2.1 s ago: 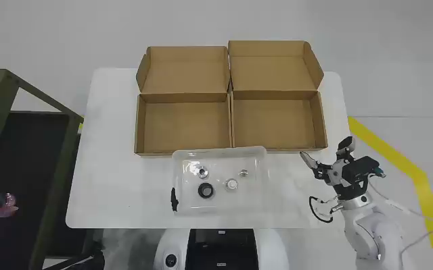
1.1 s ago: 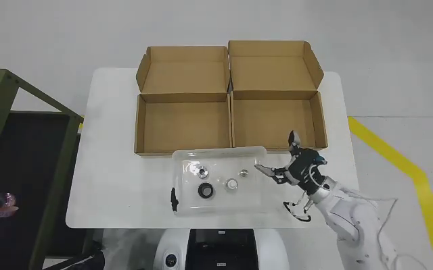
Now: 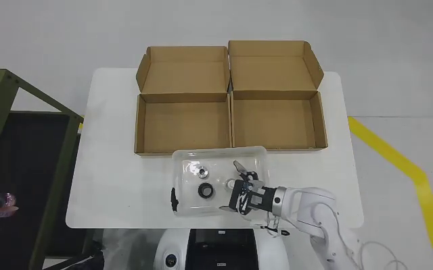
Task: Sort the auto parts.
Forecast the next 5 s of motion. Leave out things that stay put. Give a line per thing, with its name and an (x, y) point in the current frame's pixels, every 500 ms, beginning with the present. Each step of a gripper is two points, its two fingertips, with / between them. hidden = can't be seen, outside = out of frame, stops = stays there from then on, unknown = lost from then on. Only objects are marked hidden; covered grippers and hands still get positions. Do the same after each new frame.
white spray bottle: (231, 185) (231, 185) (232, 182) (233, 174) (237, 159) (253, 133) (275, 117) (280, 115) (273, 116) (263, 116) (254, 117)
robot's right gripper: (220, 210)/(233, 164) (224, 205)/(236, 165) (225, 189)/(229, 175) (225, 182)/(229, 169) (228, 167)/(233, 155) (249, 134)/(253, 124) (276, 114)/(280, 106) (281, 114)/(285, 105) (264, 119)/(272, 110) (263, 115)/(272, 108) (247, 116)/(255, 109)

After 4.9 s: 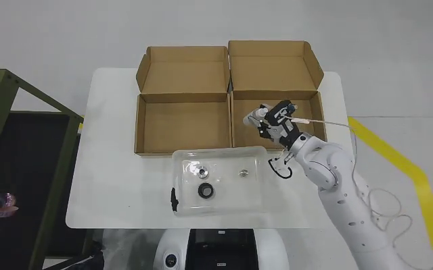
robot's right gripper: (249, 116)/(257, 109) (243, 116)/(251, 109) (237, 123)/(258, 103) (237, 133)/(265, 95) (226, 180)/(243, 133) (234, 199)/(243, 153) (238, 196)/(247, 153) (239, 189)/(244, 161) (240, 183)/(243, 164) (240, 175)/(241, 170) (227, 177)/(228, 171)

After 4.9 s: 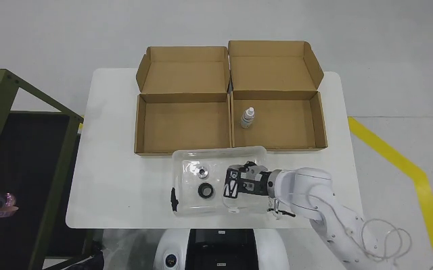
small yellowish bottle with silver cap: hidden (223, 166) (227, 155) (231, 144) (238, 141) (241, 140) (248, 137) (261, 133) (270, 127) (270, 124) hidden
robot's right gripper: (230, 176)/(231, 170) (219, 170)/(220, 163) (213, 156)/(215, 149) (227, 145)/(229, 139) (235, 142)/(236, 136) (240, 141)/(241, 134) (234, 148)/(235, 142) (253, 139)/(256, 134) (266, 124)/(269, 120) stops

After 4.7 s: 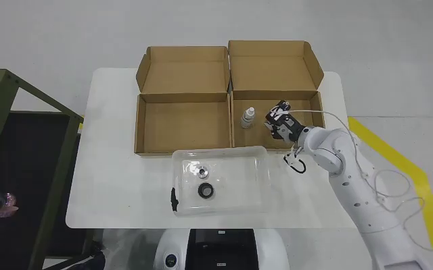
robot's right gripper: (265, 123)/(269, 119) (259, 125)/(267, 116) (260, 119)/(272, 105) (233, 155)/(243, 133) (210, 184)/(217, 159) (204, 200)/(209, 171) (201, 204)/(205, 175) (203, 207)/(205, 175) (202, 204)/(204, 178) stops

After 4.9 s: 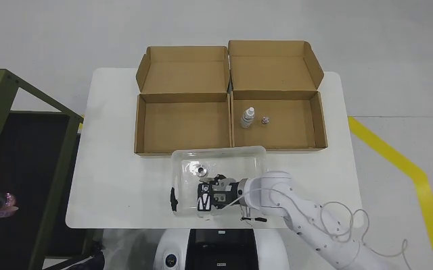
black cylindrical sleeve: (205, 190) (203, 190) (205, 184) (212, 174) (227, 159) (238, 148) (239, 145) (232, 144) (220, 132) (214, 124) (213, 127)
robot's right gripper: (202, 202)/(204, 179) (201, 200)/(201, 180) (200, 197)/(201, 176) (206, 184)/(209, 162) (223, 166)/(229, 144) (231, 158)/(237, 136) (234, 154)/(241, 132) (224, 156)/(230, 134) (212, 142)/(220, 123) (207, 133)/(217, 117) (206, 135)/(215, 120)

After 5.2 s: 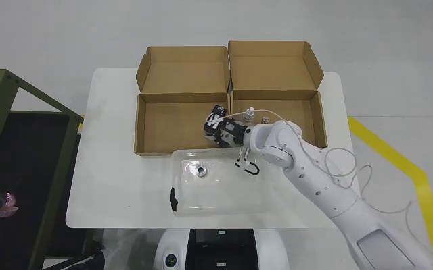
silver metal fitting: (201, 171) (201, 171) (201, 171) hidden hidden hidden hidden hidden hidden (196, 171) (201, 162)
robot's right gripper: (206, 137)/(214, 122) (207, 138)/(215, 123) (206, 140)/(216, 122) (201, 139)/(212, 115) (189, 176)/(196, 143) (193, 189)/(198, 158) (198, 186)/(203, 158) (197, 183)/(201, 159) (196, 177)/(198, 166) (191, 176)/(194, 163) (200, 163)/(204, 150)

